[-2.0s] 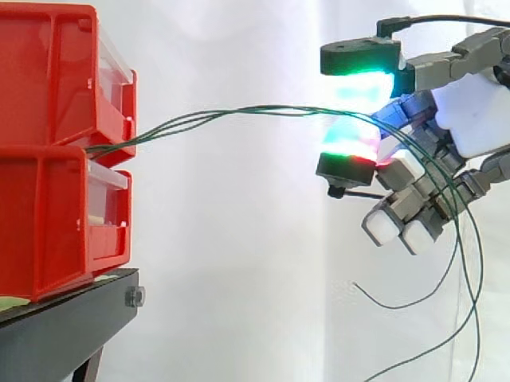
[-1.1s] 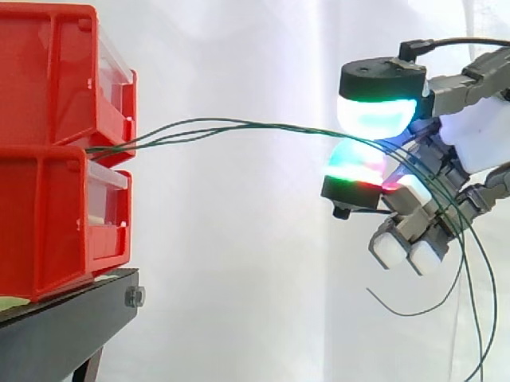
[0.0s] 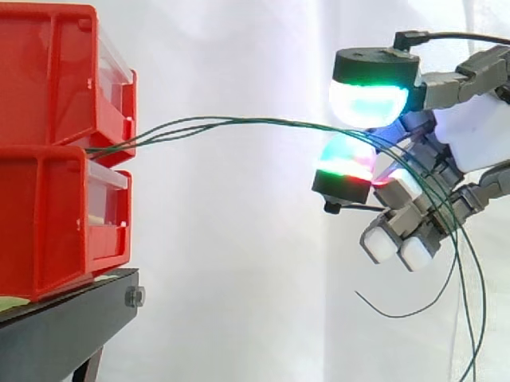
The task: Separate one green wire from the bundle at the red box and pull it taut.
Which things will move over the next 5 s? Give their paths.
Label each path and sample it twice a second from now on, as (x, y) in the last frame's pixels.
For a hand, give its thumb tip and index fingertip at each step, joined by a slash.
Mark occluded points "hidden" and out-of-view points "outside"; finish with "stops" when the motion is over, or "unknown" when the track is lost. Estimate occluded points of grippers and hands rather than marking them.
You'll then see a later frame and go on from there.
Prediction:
green wire bundle: (351, 133) (349, 118) (347, 121) (345, 129) (339, 135) (328, 168) (312, 209) (338, 182) stops
five-fingered robot hand: (365, 117)/(349, 145) (356, 104)/(348, 130) (354, 108)/(347, 132) (354, 117)/(346, 139) (349, 123)/(343, 145) (354, 158)/(349, 177) (371, 213)/(369, 231) (386, 177)/(387, 196) (384, 178)/(381, 197) (379, 183)/(373, 203) (383, 184)/(377, 204)

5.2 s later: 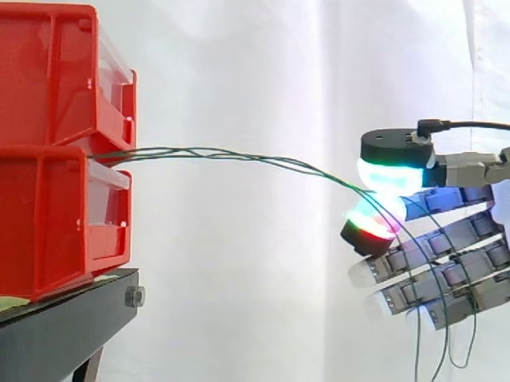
green wire bundle: (343, 183) (331, 193) (313, 222) (306, 230) (320, 207) (339, 189) (322, 226) (316, 229) (319, 223) stops
five-fingered robot hand: (387, 185)/(381, 205) (445, 219)/(437, 237) (418, 266)/(401, 289) (401, 268)/(385, 289) (395, 224)/(387, 244) (424, 192)/(423, 209) (462, 249)/(462, 265) (451, 266)/(448, 283) (440, 264)/(433, 284) stops

